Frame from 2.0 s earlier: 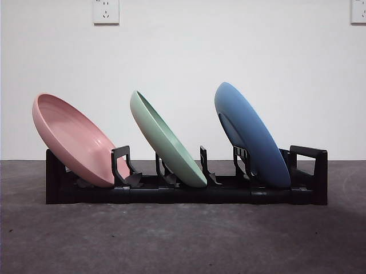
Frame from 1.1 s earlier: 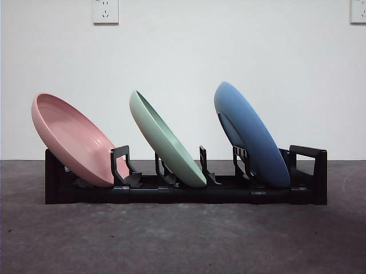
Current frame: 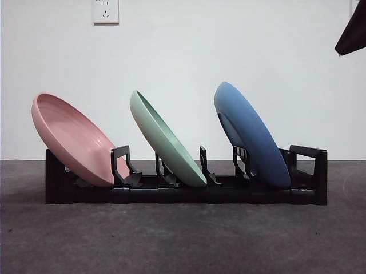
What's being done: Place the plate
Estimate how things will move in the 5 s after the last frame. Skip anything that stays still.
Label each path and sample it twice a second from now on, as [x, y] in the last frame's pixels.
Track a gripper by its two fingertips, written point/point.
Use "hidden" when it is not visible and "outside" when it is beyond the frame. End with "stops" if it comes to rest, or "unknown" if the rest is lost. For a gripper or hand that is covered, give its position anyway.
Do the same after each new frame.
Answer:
blue plate: [253, 135] [253, 135] [253, 135] [252, 134] [246, 106] [231, 39] [283, 44] [272, 118] [187, 198] [176, 238] [176, 239]
right gripper: [336, 50]/[340, 54] [310, 17]/[345, 38] [238, 49]/[271, 65] [218, 97]/[241, 98] [222, 104]/[234, 98] outside [292, 16]/[303, 11] [333, 122]/[339, 110] [212, 232]/[220, 212] [236, 247]/[236, 248] [182, 100]/[214, 107]

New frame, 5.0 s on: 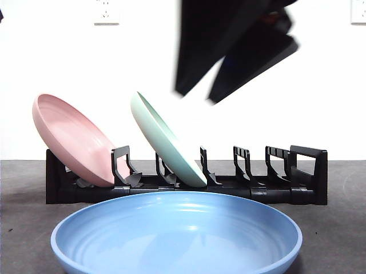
pink plate: [81, 140] [81, 140] [81, 140] [80, 140] [73, 137] [51, 117] [31, 90] [27, 71] [49, 144] [92, 178] [146, 223]
left gripper: outside [7, 113]/[47, 98] [17, 109]/[54, 98] [28, 104]/[50, 100] [28, 96]/[38, 96] [12, 74]/[18, 75] [0, 54]/[0, 54] outside outside outside [45, 185]/[59, 180]
right gripper: [180, 94]/[213, 102] [263, 75]/[291, 83] [264, 76]/[292, 84] [265, 77]/[292, 84] [265, 77]/[293, 85] [265, 78]/[293, 85] [265, 78]/[293, 85] [265, 78]/[293, 85] [265, 78]/[293, 85] [268, 79]/[296, 84] [270, 80]/[298, 85]

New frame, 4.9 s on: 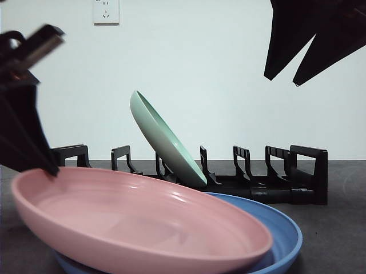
pink plate: [141, 221] [167, 230] [173, 231] stops
green plate: [167, 140] [167, 140] [167, 140] [167, 140] [167, 140] [167, 140] [166, 132] [159, 92] [156, 53] [203, 45] [222, 88]
left gripper: [41, 180]/[56, 175] [56, 202]/[72, 196] [10, 182]/[65, 161] outside outside outside outside outside outside outside outside
right gripper: [268, 79]/[296, 84] [275, 83]/[303, 88] [273, 82]/[301, 87] [244, 67]/[274, 77] [165, 43]/[196, 60] [121, 78]/[151, 90] [118, 93]/[145, 97] [121, 54]/[137, 51] outside [220, 27]/[227, 18] [207, 72]/[212, 62]

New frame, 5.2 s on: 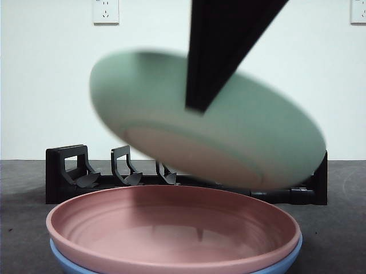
green plate: [207, 120] [170, 188] [170, 220] stops
right gripper: [196, 110]/[200, 99] [149, 205]/[156, 186] [138, 257]/[156, 216] [203, 73]/[227, 78] [286, 66]/[305, 70] [289, 64]/[293, 66] [289, 64]/[293, 66] [289, 64]/[293, 66] [290, 64]/[293, 66] [321, 48]/[325, 50] [355, 30]/[358, 33]

